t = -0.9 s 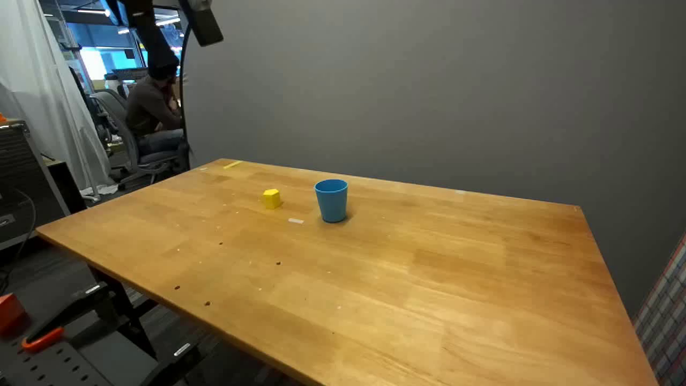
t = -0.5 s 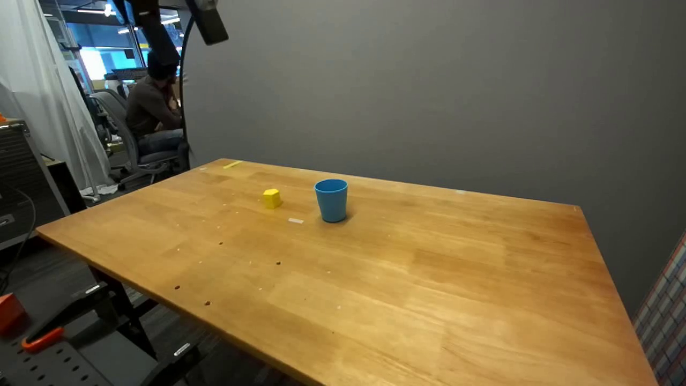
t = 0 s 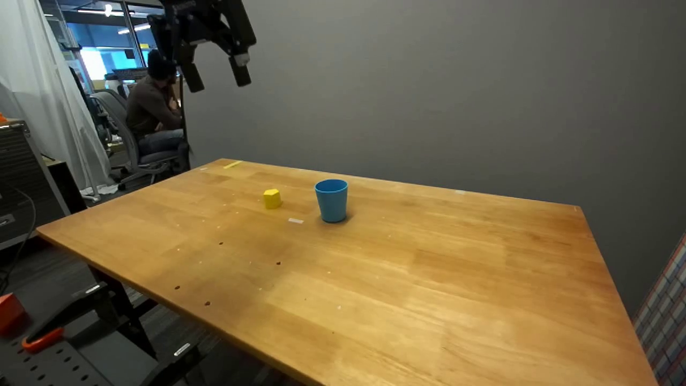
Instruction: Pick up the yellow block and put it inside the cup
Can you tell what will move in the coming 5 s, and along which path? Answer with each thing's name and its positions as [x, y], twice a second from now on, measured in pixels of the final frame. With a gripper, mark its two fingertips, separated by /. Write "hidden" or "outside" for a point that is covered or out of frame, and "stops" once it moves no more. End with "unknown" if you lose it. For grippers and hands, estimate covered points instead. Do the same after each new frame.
yellow block: [272, 198] [272, 198] [272, 198] [272, 198] [272, 198] [272, 198] [281, 188] [297, 169] [312, 154] [319, 166] [326, 179]
gripper: [244, 85]/[201, 91] [253, 128]/[213, 126] [271, 161]/[237, 160] [294, 180]/[265, 181] [302, 190]/[273, 189] [290, 194]/[262, 190] [278, 201]/[256, 198] [278, 197]/[267, 195] [319, 152]/[309, 152] [338, 162]/[329, 161] [333, 183]/[324, 181]

